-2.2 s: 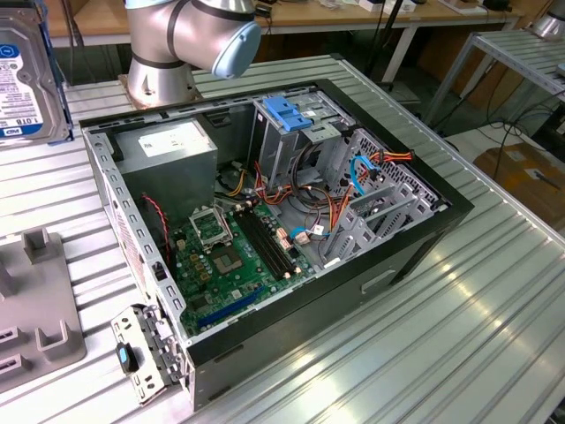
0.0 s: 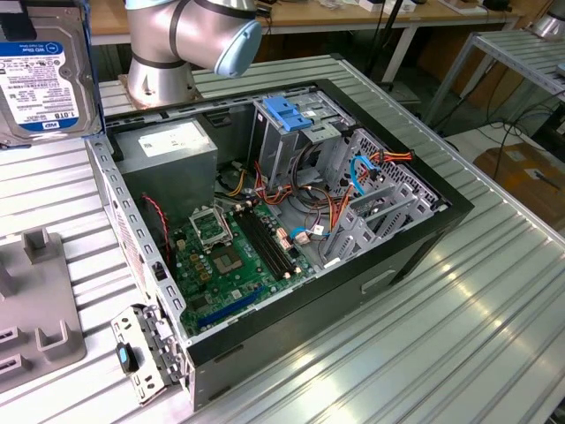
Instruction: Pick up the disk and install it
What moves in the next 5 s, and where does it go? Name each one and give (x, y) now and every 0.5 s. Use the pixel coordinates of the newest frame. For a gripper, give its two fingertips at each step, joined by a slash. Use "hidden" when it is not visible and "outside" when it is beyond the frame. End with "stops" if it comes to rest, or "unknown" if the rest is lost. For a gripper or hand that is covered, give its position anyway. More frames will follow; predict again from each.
hard disk in blue caddy: (41, 73) (55, 72) (70, 71) (85, 70) (99, 68) (112, 67) (123, 66) (135, 64) (137, 64) stops
gripper: (25, 31)/(29, 46) (47, 29)/(52, 43) (67, 28)/(72, 42) (83, 27)/(88, 40) (98, 26)/(104, 39) (117, 24)/(123, 37) (133, 23)/(140, 35) (138, 23)/(146, 35) stops

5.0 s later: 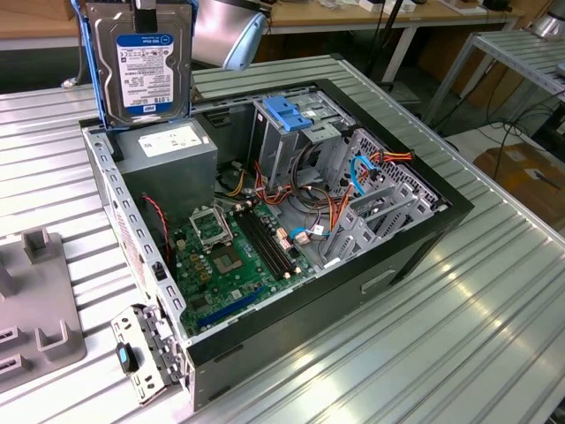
hard disk in blue caddy: (140, 64) (143, 63) (145, 63) (148, 63) (151, 62) (155, 61) (159, 61) (162, 61) (164, 60) (166, 60) (170, 59)
gripper: (143, 22)/(150, 35) (144, 22)/(151, 34) (147, 22)/(154, 34) (151, 22)/(158, 34) (155, 22)/(162, 34) (158, 21)/(166, 33) (162, 21)/(170, 33) (165, 21)/(172, 33) (167, 21)/(174, 32) stops

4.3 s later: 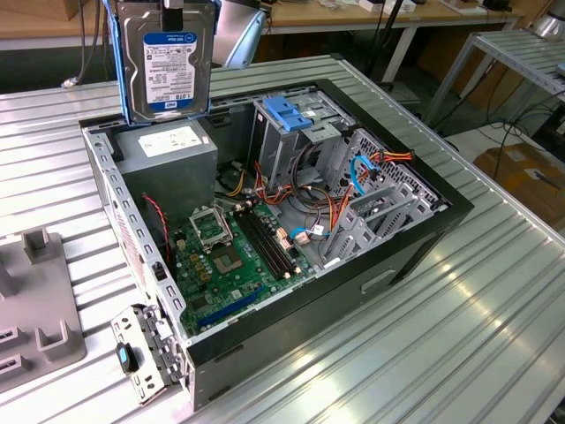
hard disk in blue caddy: (165, 60) (168, 60) (172, 59) (175, 59) (179, 58) (182, 58) (186, 57) (187, 57) (192, 57) (201, 56) (210, 55)
gripper: (167, 21)/(175, 32) (169, 21)/(177, 32) (173, 20)/(181, 32) (178, 20)/(186, 31) (182, 20)/(190, 31) (185, 19)/(193, 31) (188, 19)/(197, 31) (190, 19)/(198, 30) (192, 19)/(200, 30) (202, 18)/(210, 29) (215, 17)/(224, 28)

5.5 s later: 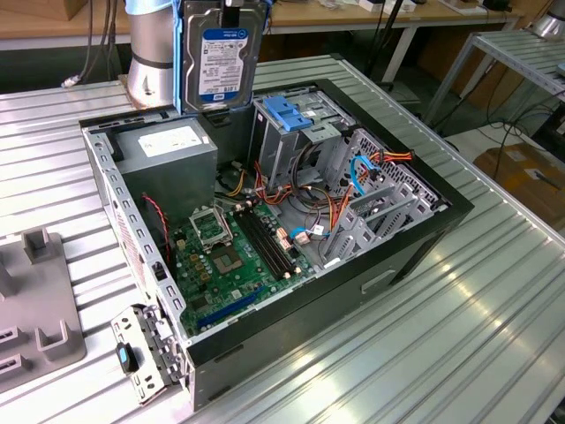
hard disk in blue caddy: (219, 54) (225, 53) (231, 53) (237, 52) (243, 51) (249, 51) (255, 50) (263, 49) (271, 48) (276, 48) (278, 48)
gripper: (223, 17)/(232, 27) (229, 16)/(238, 27) (235, 16)/(244, 26) (242, 15)/(251, 26) (247, 15)/(256, 25) (253, 15)/(262, 25) (259, 14)/(268, 24) (268, 14)/(277, 24) (275, 13)/(285, 23) (284, 13)/(294, 22) (284, 13)/(294, 22)

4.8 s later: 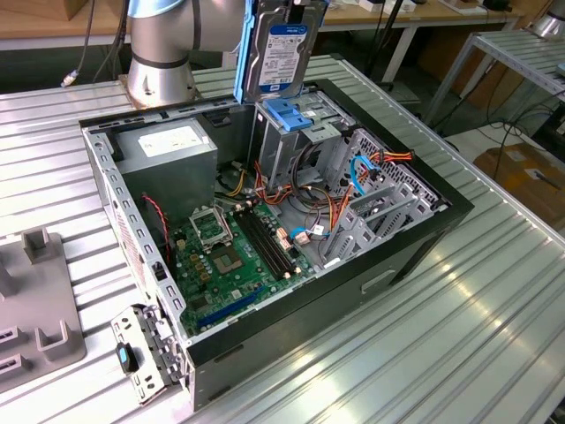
hard disk in blue caddy: (278, 48) (278, 48) (279, 47) (281, 47) (284, 46) (288, 46) (291, 46) (292, 46) (294, 46) (296, 45) (301, 45)
gripper: (284, 13)/(294, 22) (284, 13)/(294, 22) (285, 13)/(294, 22) (288, 12)/(297, 22) (291, 12)/(301, 22) (295, 12)/(305, 21) (298, 12)/(307, 21) (298, 12)/(308, 21) (299, 12)/(308, 21) (303, 11)/(313, 21) (307, 11)/(317, 20)

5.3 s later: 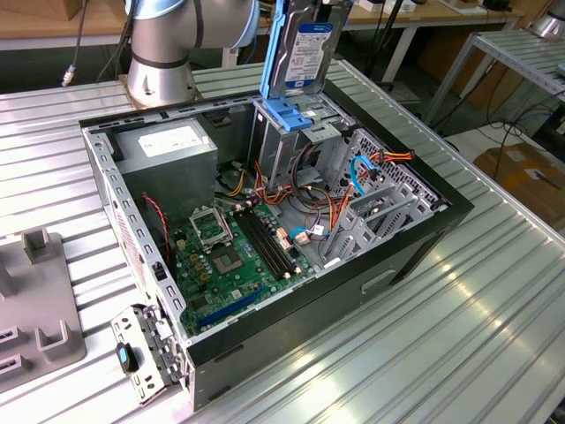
hard disk in blue caddy: (304, 44) (305, 44) (306, 44) (306, 44) (308, 45) (310, 46) (312, 48) (315, 50) (318, 51) (320, 51) (324, 53)
gripper: (311, 11)/(321, 20) (313, 11)/(323, 20) (314, 11)/(324, 20) (314, 11)/(324, 20) (315, 11)/(325, 20) (317, 13)/(327, 22) (320, 15)/(331, 24) (324, 17)/(334, 26) (326, 17)/(336, 26) (329, 18)/(339, 27) (332, 19)/(342, 29)

